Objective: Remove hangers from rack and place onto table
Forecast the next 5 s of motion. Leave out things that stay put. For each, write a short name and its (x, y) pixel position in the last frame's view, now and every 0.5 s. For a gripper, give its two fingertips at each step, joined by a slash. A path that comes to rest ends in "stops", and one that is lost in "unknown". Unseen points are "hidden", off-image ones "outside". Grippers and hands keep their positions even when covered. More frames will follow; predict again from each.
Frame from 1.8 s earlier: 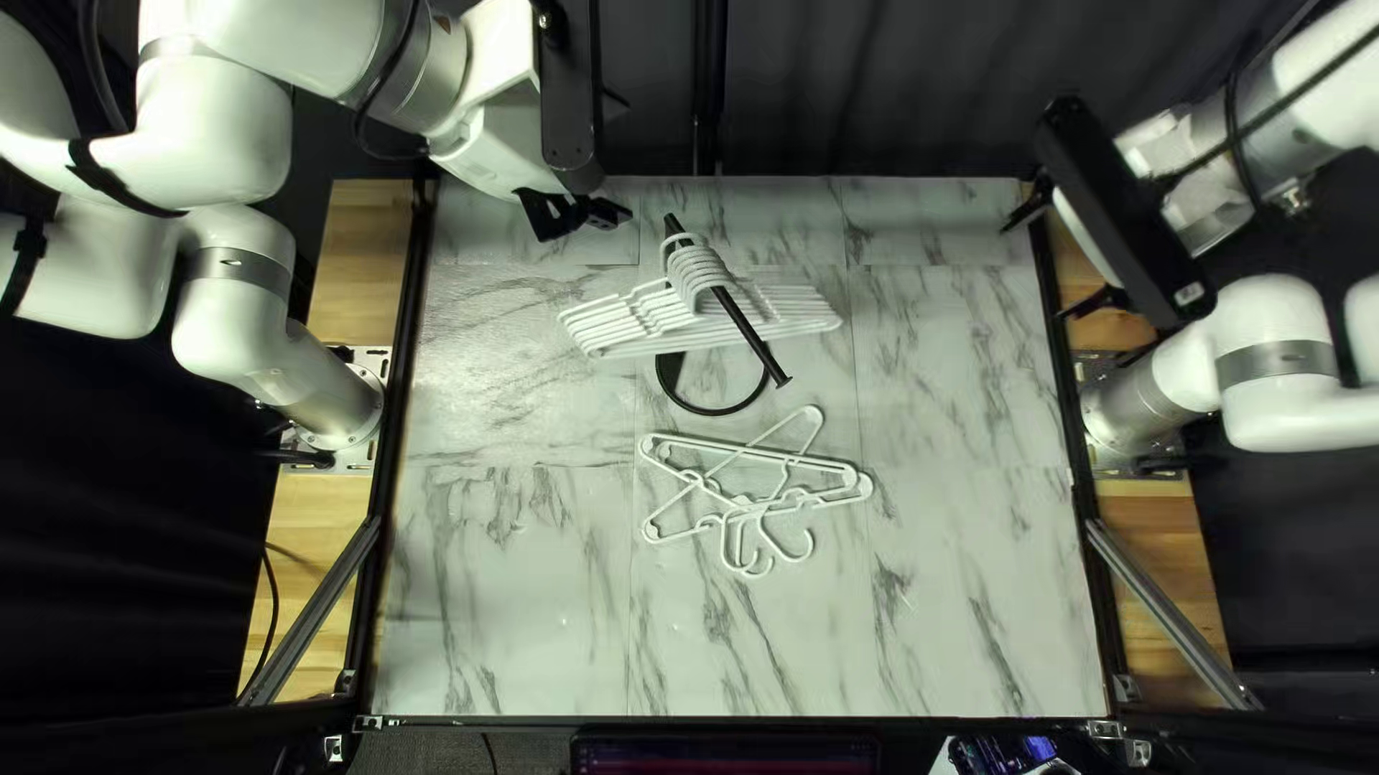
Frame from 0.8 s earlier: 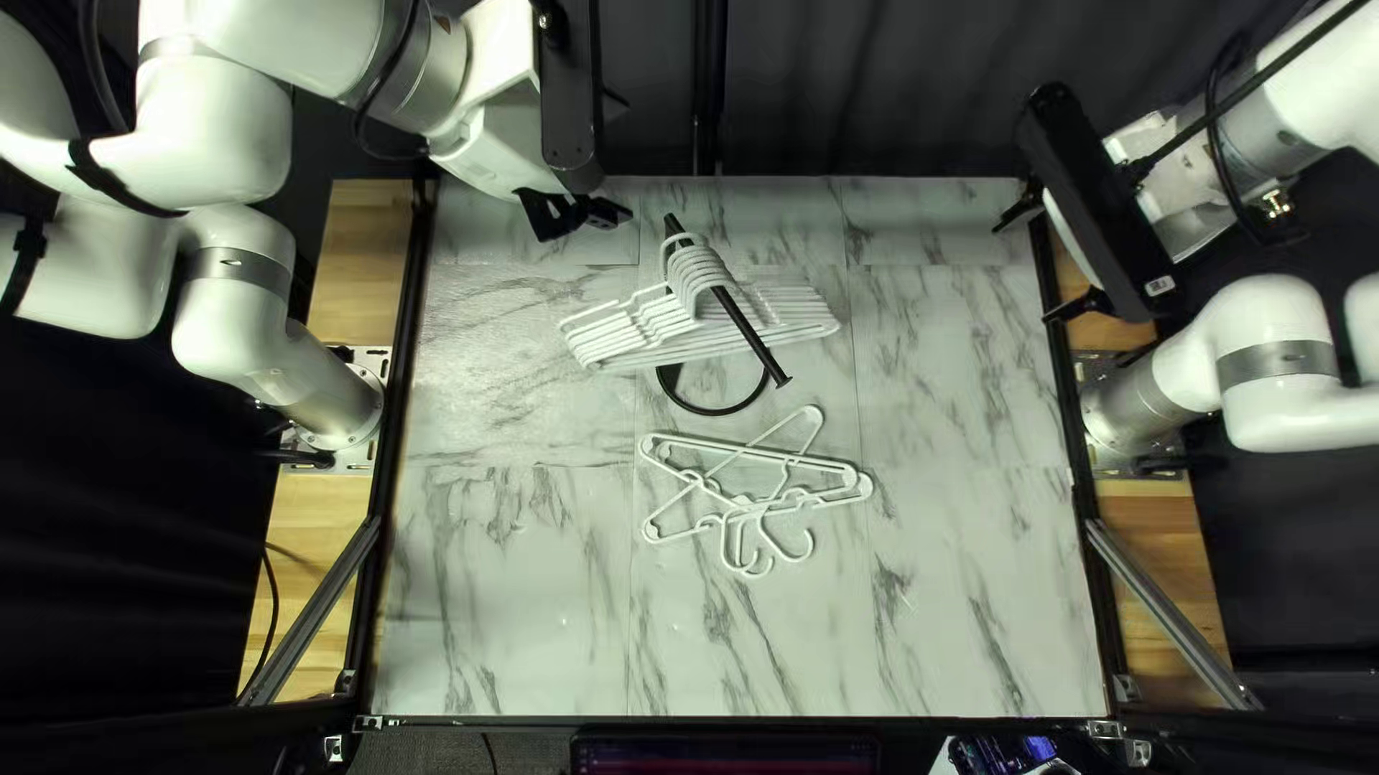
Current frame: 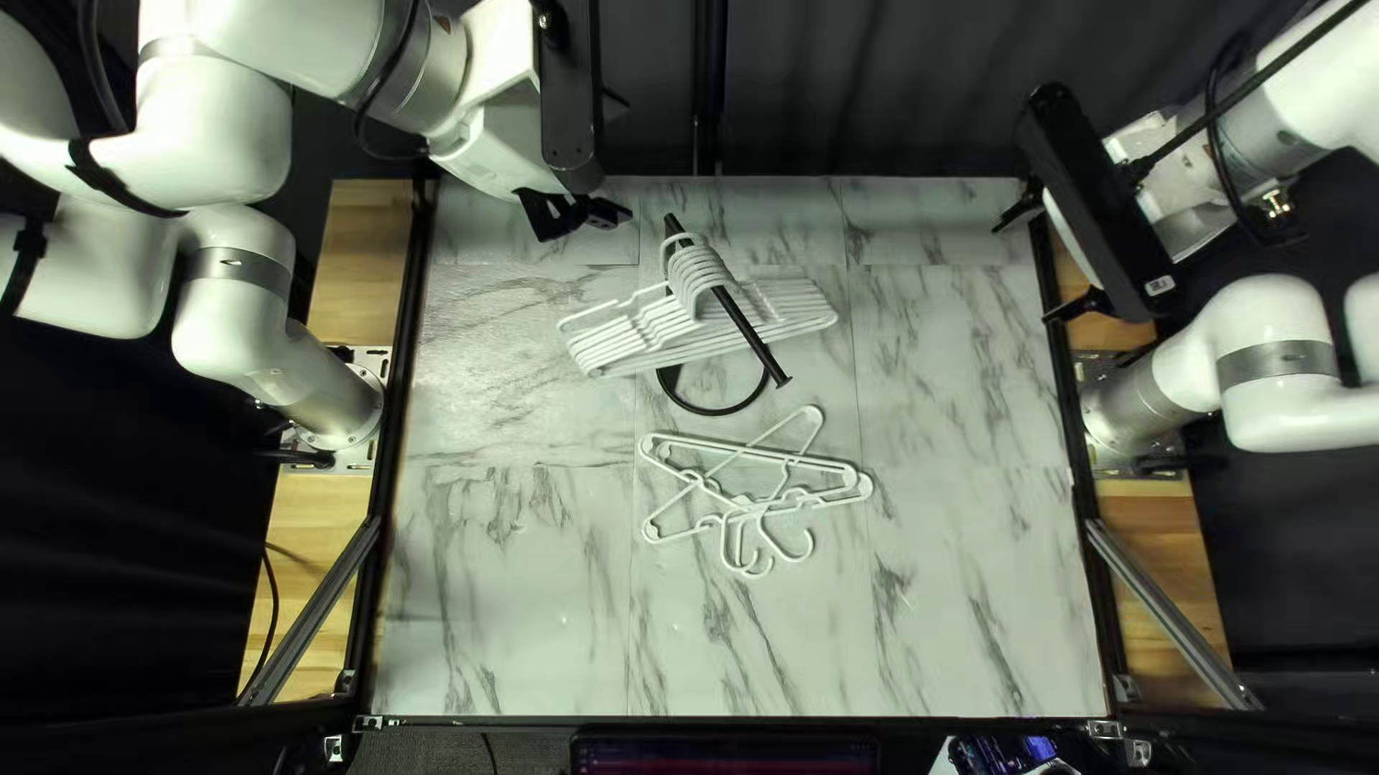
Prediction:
robot's left gripper: (608, 115)/(613, 216) (608, 115)/(613, 216) (608, 115)/(613, 216) (608, 115)/(613, 216) (608, 115)/(613, 216) (572, 213)/(587, 311) (570, 345)/(600, 432) (566, 346)/(608, 426) (577, 351)/(619, 429) (607, 366)/(640, 442) (620, 375)/(651, 449)

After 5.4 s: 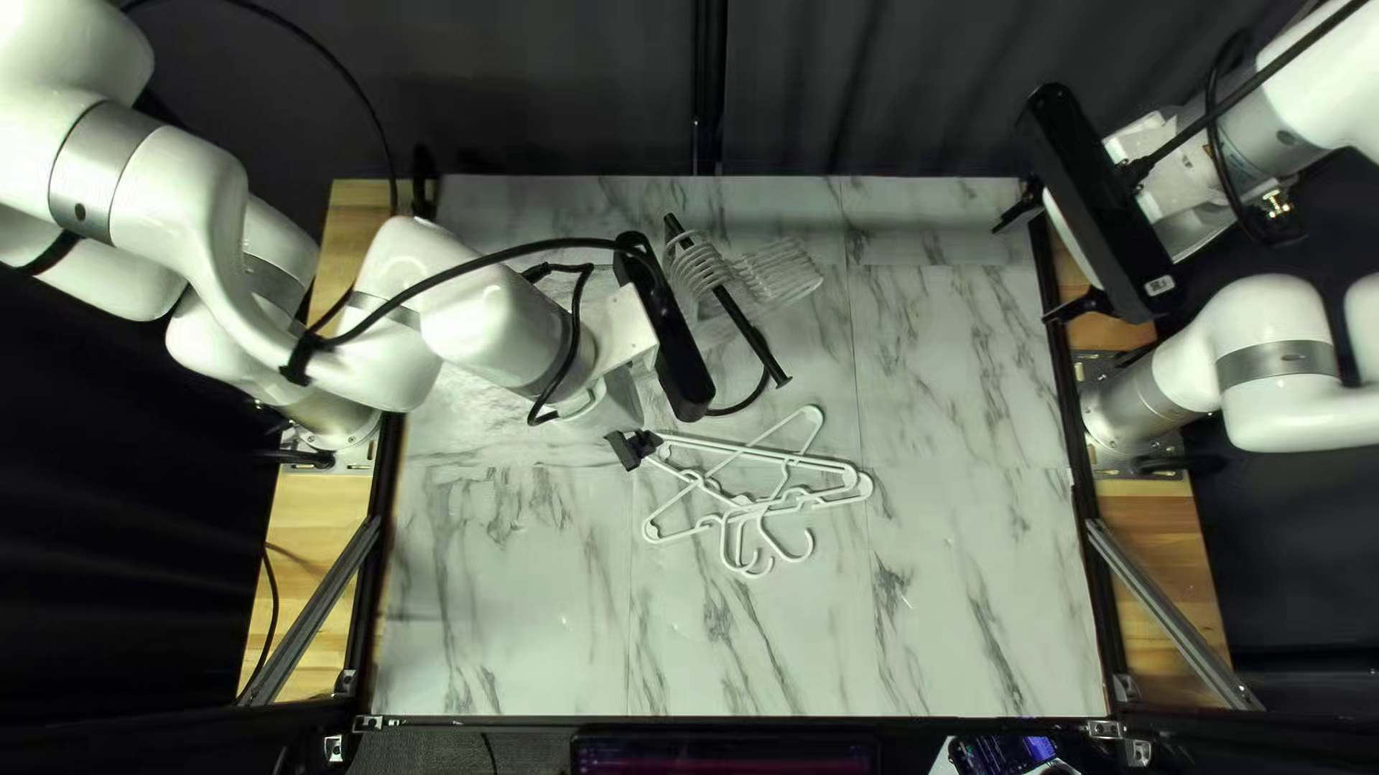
white plastic hanger: (713, 327) (713, 327) (713, 327) (714, 328) (715, 328) (714, 327) (715, 327) (727, 335) (741, 344) (754, 353) (770, 386)
robot's left gripper: (616, 371)/(647, 444) (616, 369)/(645, 441) (615, 369)/(643, 440) (617, 373)/(645, 446) (618, 370)/(646, 442) (619, 371)/(647, 443) (622, 373)/(649, 444) (624, 374)/(652, 444) (642, 408)/(645, 414) (648, 406)/(648, 406) (644, 422)/(644, 422)

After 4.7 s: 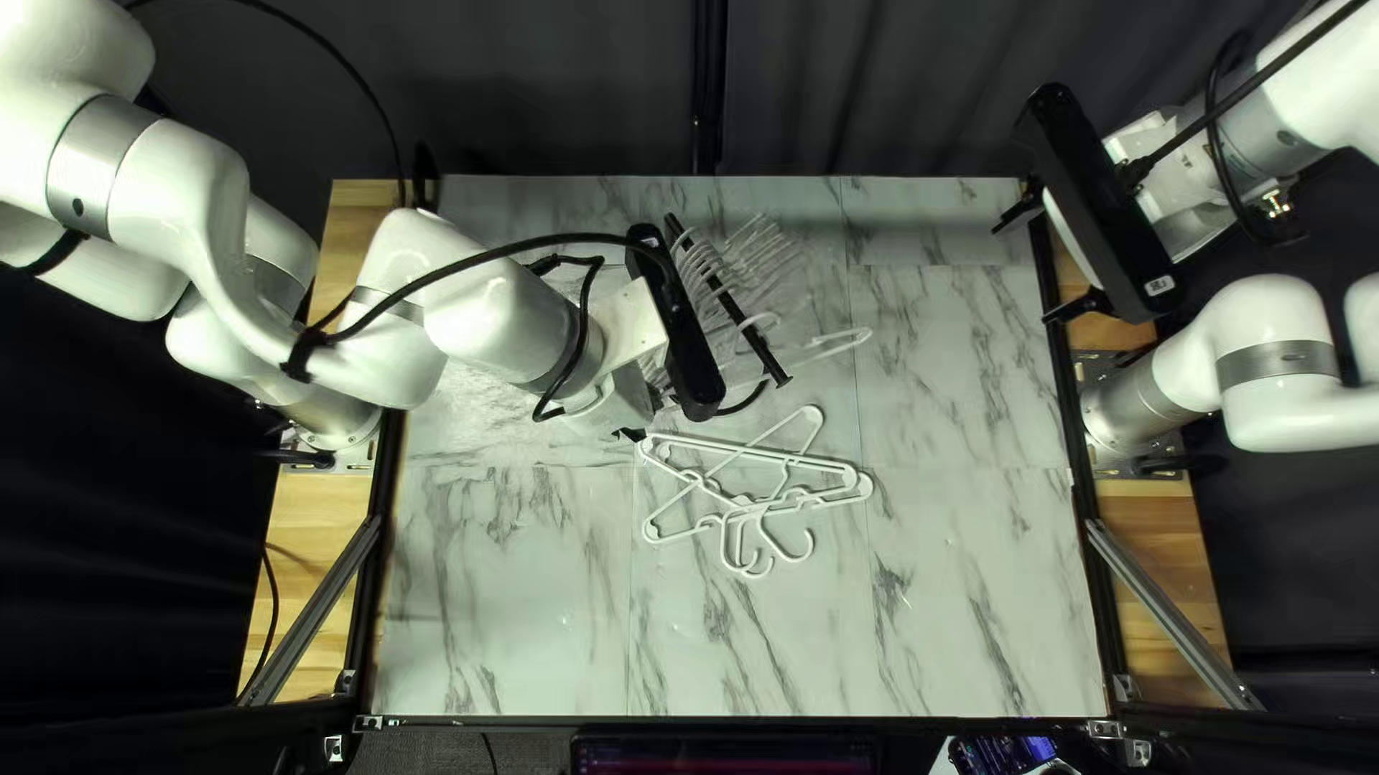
white plastic hanger: (756, 353) (777, 405) (780, 497) (770, 493) (761, 490) (759, 491) (762, 498) (765, 498) (764, 506) (761, 513) (752, 519)
robot's left gripper: (646, 404)/(646, 404) (647, 448)/(647, 448) (653, 520)/(653, 520) (645, 498)/(645, 498) (651, 513)/(651, 513) (642, 504)/(642, 504) (653, 515)/(653, 515) (661, 502)/(661, 502) (652, 515)/(652, 515) (659, 507)/(659, 507) (658, 489)/(660, 534)

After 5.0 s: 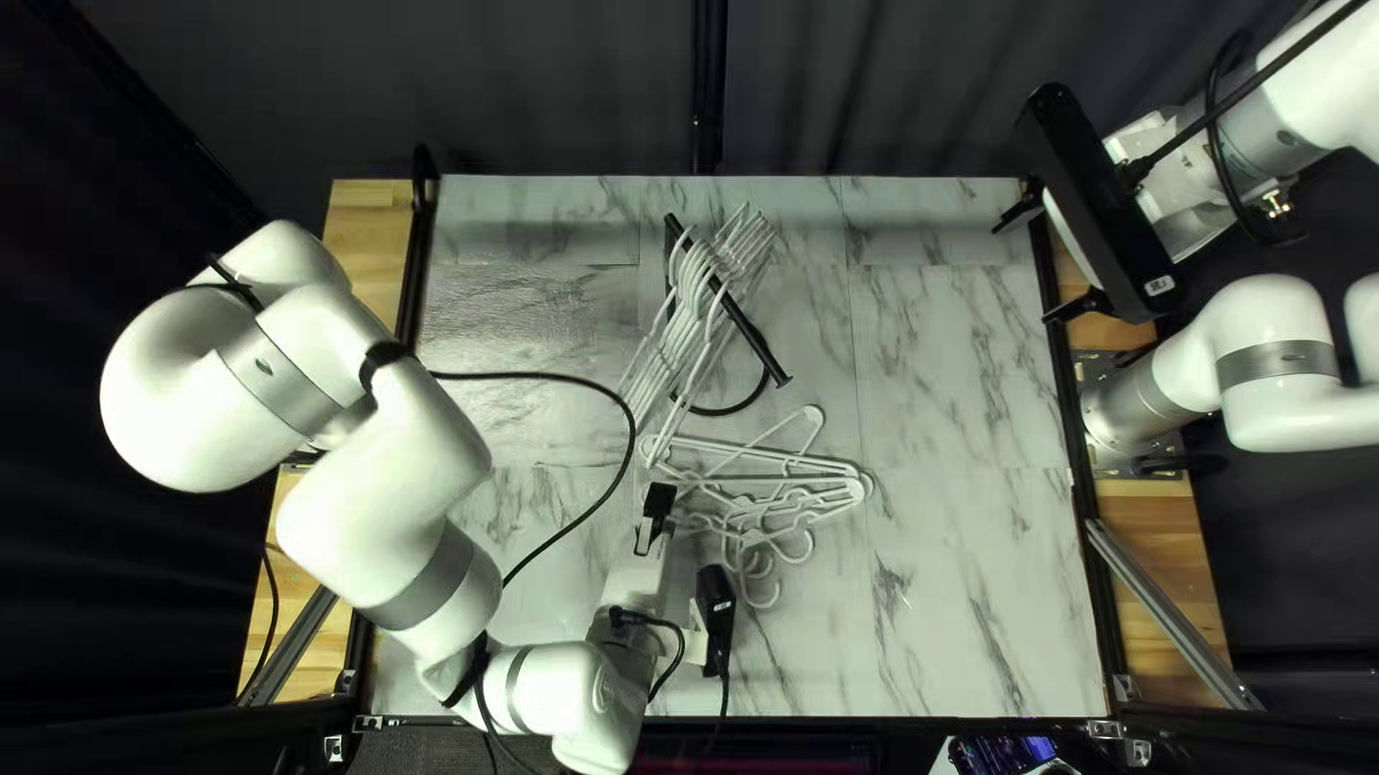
robot's left gripper: (657, 490)/(659, 534) (660, 492)/(666, 558) (612, 513)/(626, 598) (600, 316)/(605, 415) (598, 301)/(602, 401) (555, 113)/(588, 211) (526, 78)/(545, 177) (507, 54)/(508, 157) (487, 99)/(485, 205) (508, 97)/(508, 202) (565, 52)/(573, 162)

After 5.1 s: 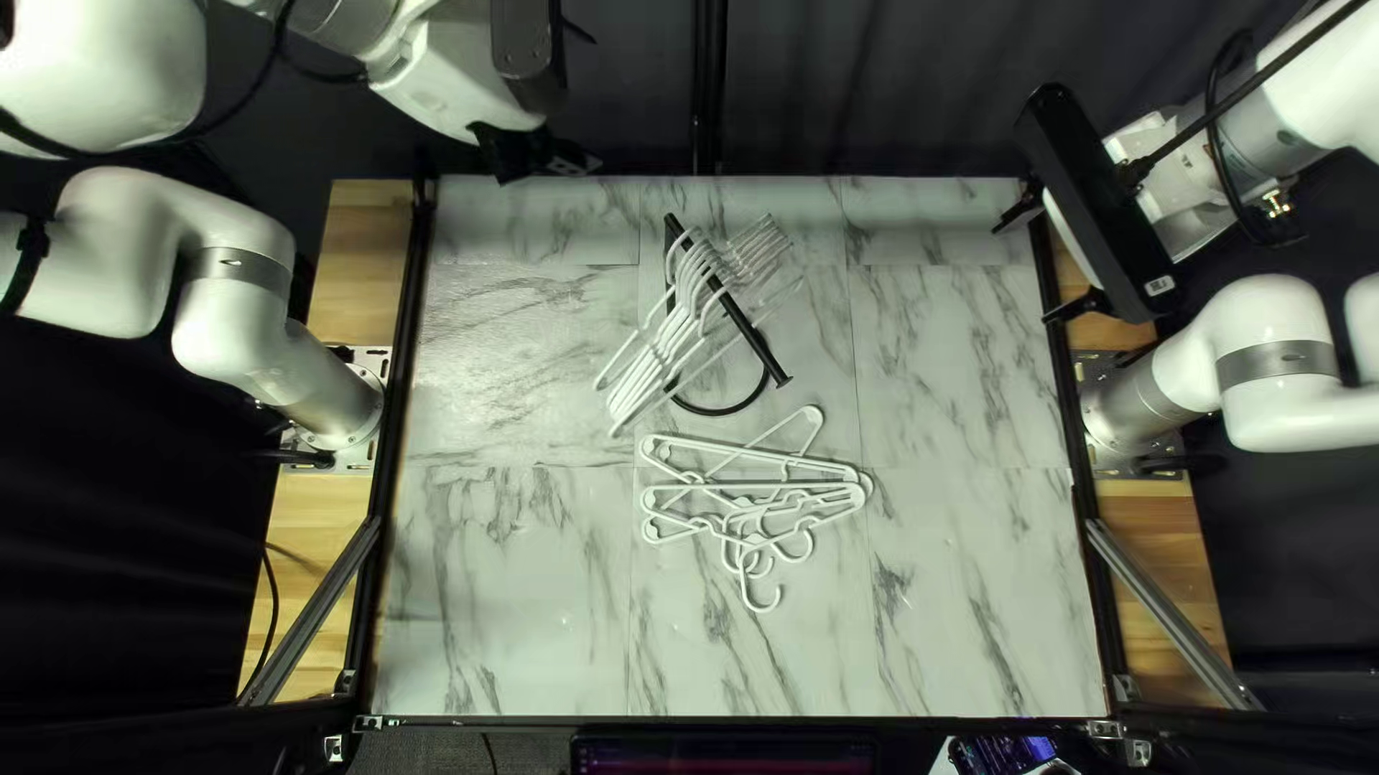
robot's left gripper: (573, 54)/(581, 163) (574, 54)/(582, 163) (590, 45)/(601, 154) (600, 49)/(611, 158) (573, 71)/(583, 178) stops
robot's right gripper: (1057, 317)/(1009, 230) (1057, 317)/(1009, 230) (1057, 317)/(1009, 230) (1057, 317)/(1009, 230) (1057, 317)/(1009, 230) (1057, 317)/(1009, 231) (971, 323)/(924, 248) (902, 303)/(861, 233) (867, 304)/(838, 230) (841, 307)/(807, 235) (835, 311)/(804, 238)

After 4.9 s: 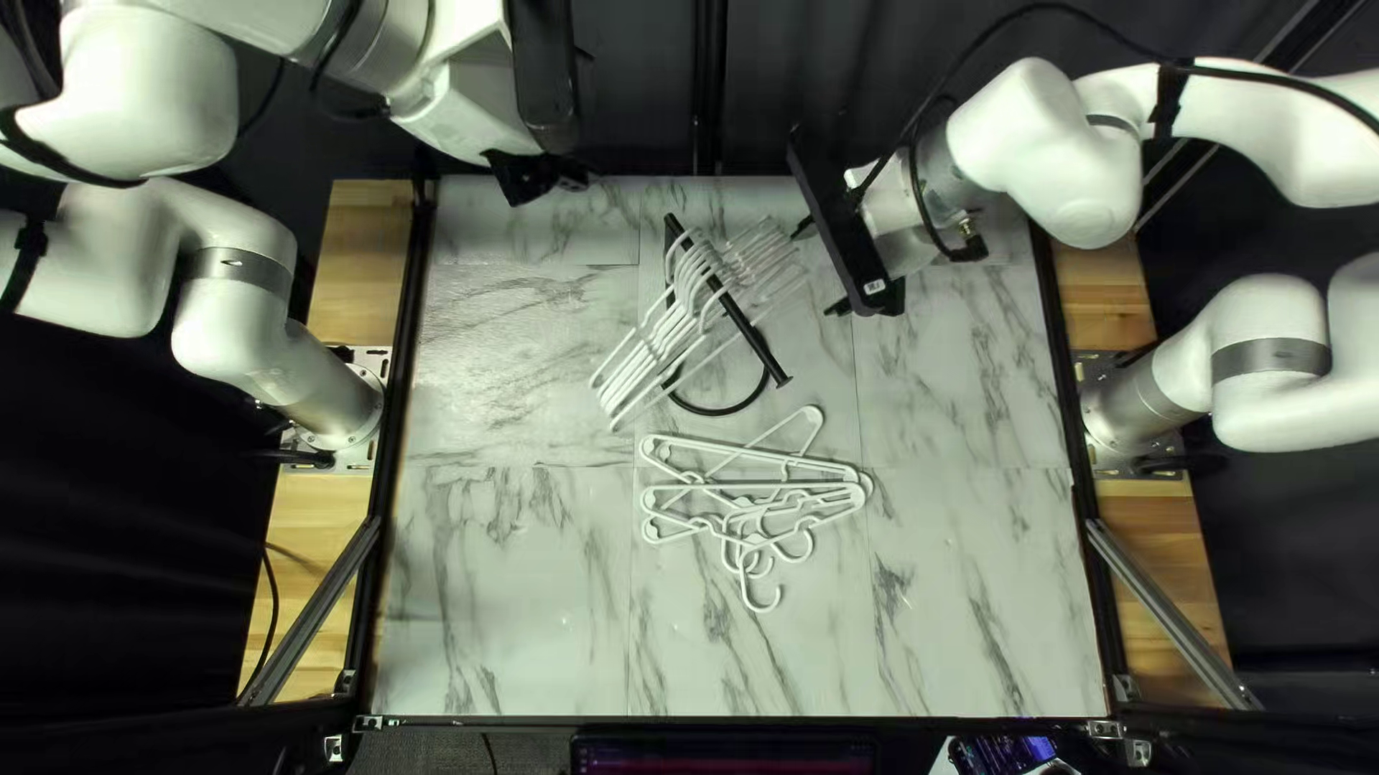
white plastic hanger: (713, 332) (715, 332) (717, 332) (717, 332) (716, 332) (710, 333) (713, 335) (732, 407) (765, 477) (793, 465) (793, 465)
robot's right gripper: (836, 309)/(804, 236) (830, 317)/(798, 246) (832, 327)/(801, 256) (831, 333)/(799, 262) (818, 320)/(802, 287) (803, 304)/(803, 304) (808, 298)/(808, 298) (834, 356)/(834, 356) (873, 430)/(873, 430) (919, 430)/(919, 430) (920, 435)/(920, 435)

